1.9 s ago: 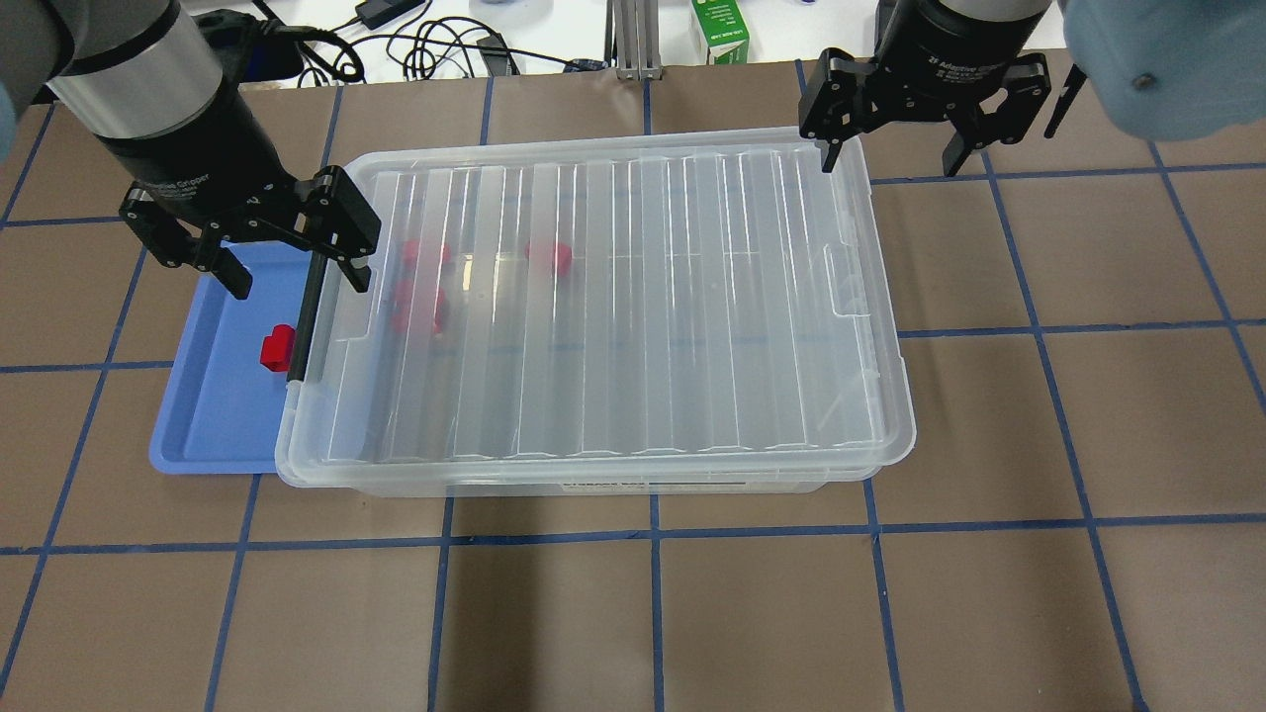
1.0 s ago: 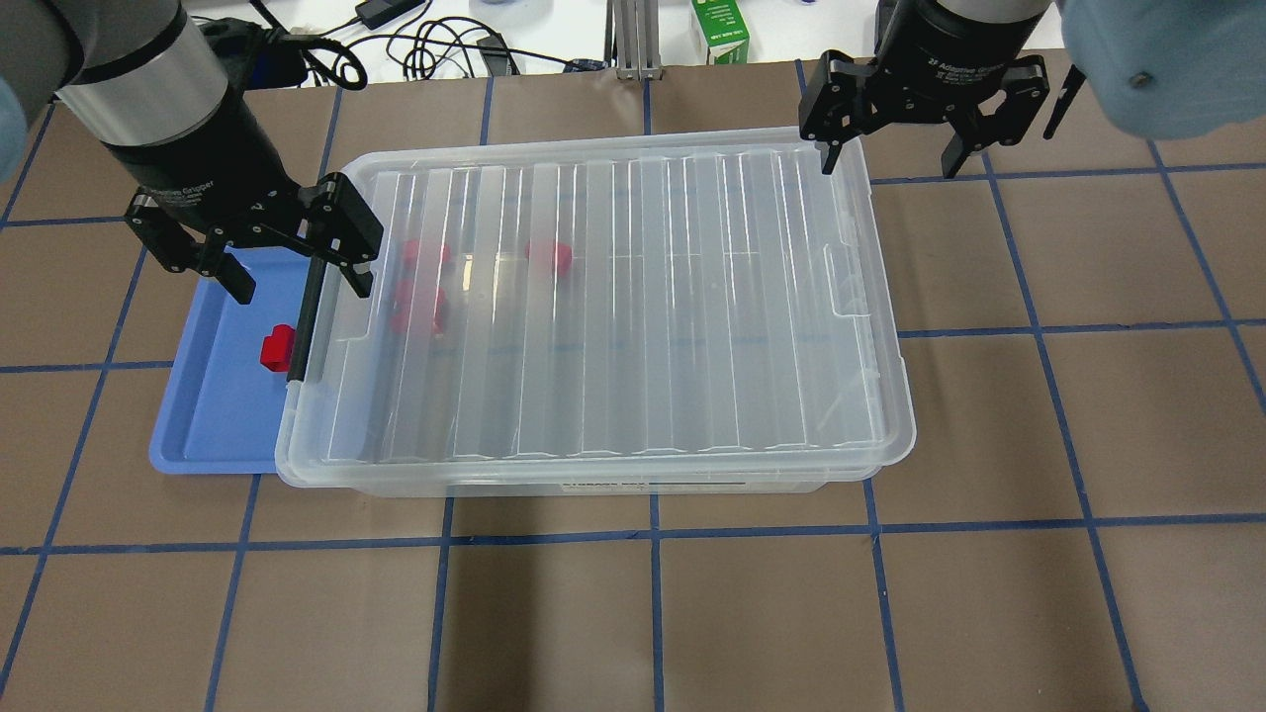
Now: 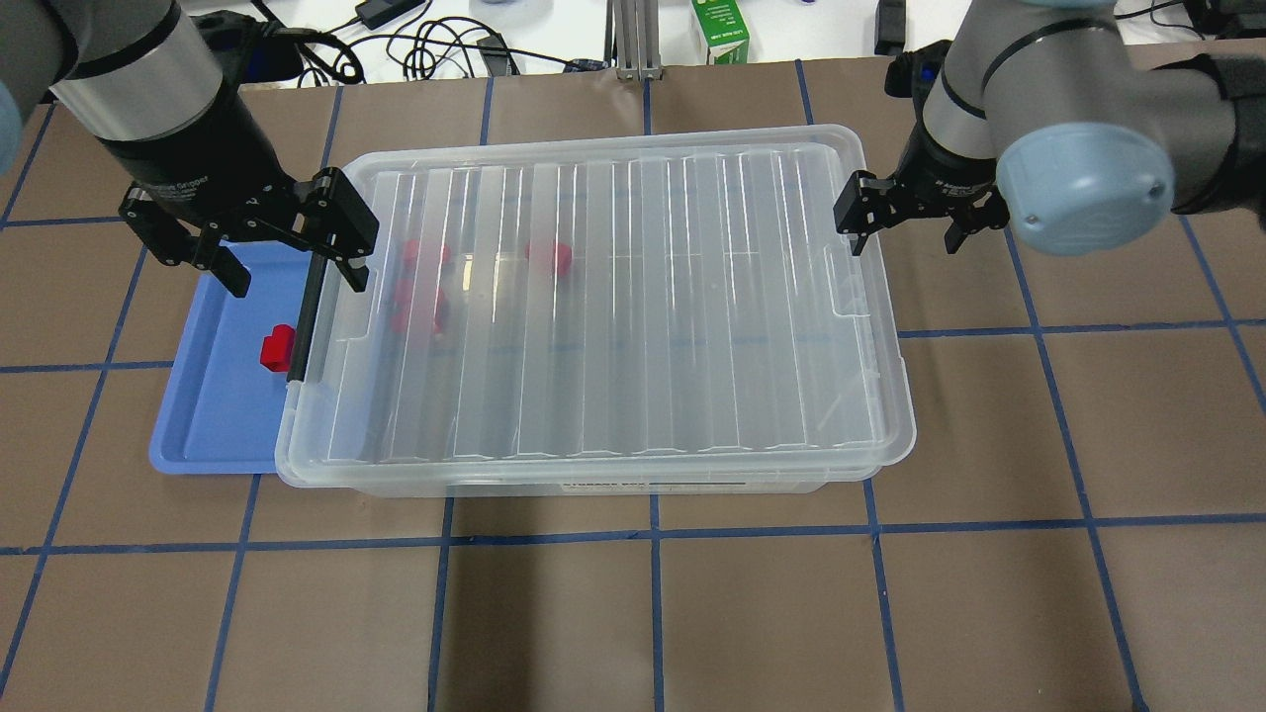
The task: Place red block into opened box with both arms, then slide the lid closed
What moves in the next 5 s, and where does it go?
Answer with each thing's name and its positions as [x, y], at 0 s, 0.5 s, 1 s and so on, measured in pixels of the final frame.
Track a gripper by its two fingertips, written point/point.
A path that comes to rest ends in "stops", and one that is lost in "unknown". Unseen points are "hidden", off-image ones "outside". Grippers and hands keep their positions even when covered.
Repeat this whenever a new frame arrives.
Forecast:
clear plastic lid: [599, 307] [603, 307] [639, 305] [680, 303] [721, 301] [764, 300] [807, 299] [849, 299] stops
red block: [279, 348] [279, 348] [279, 348] [279, 348] [279, 348] [279, 348] [279, 348] [279, 348] [274, 350] [241, 313] [196, 236]
robot's left gripper: [253, 288]/[360, 282] [199, 279]/[303, 272] [90, 281]/[181, 283] [108, 291]/[187, 295] [151, 306]/[224, 310] [192, 319]/[258, 320] [232, 335]/[294, 328] [250, 355]/[310, 346] [265, 368]/[310, 361] [253, 339]/[277, 336] [178, 249]/[206, 245]
robot's right gripper: [860, 245]/[947, 244] [855, 263]/[938, 261] [887, 260]/[969, 255] [932, 255]/[1014, 246] [973, 255]/[1055, 243] [1014, 254]/[1095, 238] [1065, 255]/[1145, 238] [1100, 260]/[1181, 243] [1109, 251]/[1192, 233] [1185, 184]/outside [1218, 171]/outside

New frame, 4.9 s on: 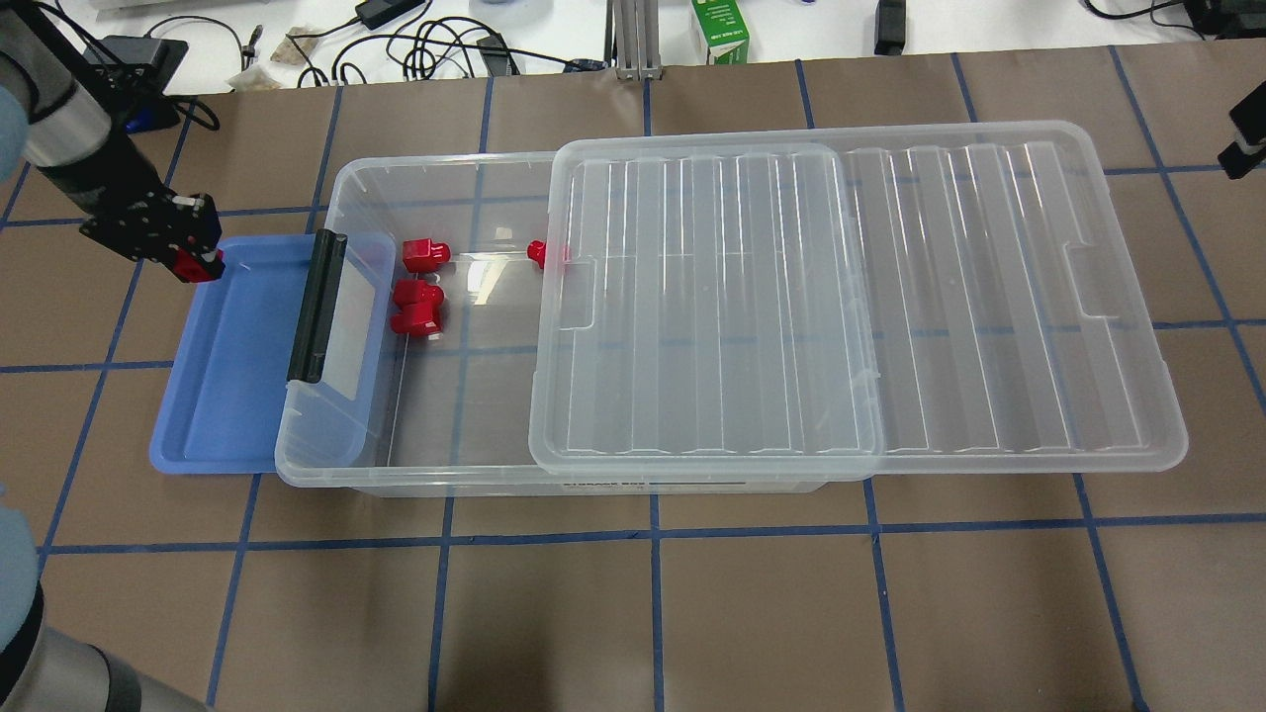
red block: [194, 259] [224, 193] [353, 237] [410, 301] [431, 332] [443, 350] [449, 356] [456, 363] stops
robot's left gripper: [193, 275]/[220, 271] [227, 201]/[258, 197] [353, 258]/[384, 253] [412, 316]/[441, 313] [431, 353]/[458, 351] [441, 369]/[467, 367] [449, 378]/[474, 375] [451, 384]/[477, 381] [424, 366]/[490, 360] [385, 300]/[460, 294] [303, 229]/[397, 223]
robot's right gripper: [1229, 168]/outside [1079, 157]/[1197, 151] [886, 156]/[995, 153] [874, 154]/[982, 150] [871, 152]/[979, 151] [863, 158]/[970, 156] [861, 162]/[968, 161] [860, 165]/[966, 164] [865, 160]/[972, 160] [933, 140]/[1041, 139] [1048, 150]/[1157, 136]

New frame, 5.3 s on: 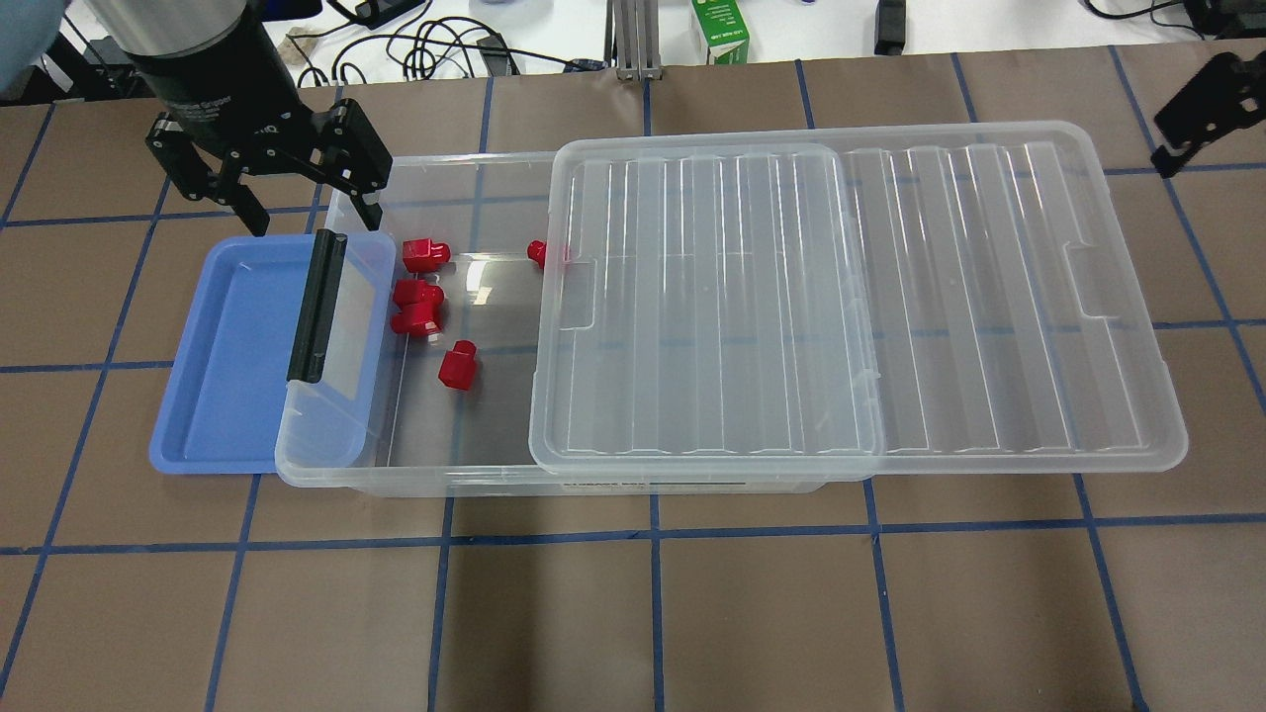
clear plastic lid: [851, 299] [851, 299] [849, 299] [819, 299] [789, 300] [735, 303] [660, 306] [612, 307] [601, 307] stops
robot's left gripper: [272, 230]/[375, 224] [264, 268]/[369, 263] [257, 279]/[363, 274] stops
robot's right gripper: [1158, 166]/[1264, 143] outside [1194, 269]/outside [1161, 295]/[1245, 284] [1101, 282]/[1185, 278] [1018, 276]/[1103, 278] [949, 272]/[1034, 276] [901, 268]/[985, 270] [903, 247]/[988, 248] [928, 185]/[1024, 187] [881, 178]/[990, 183]

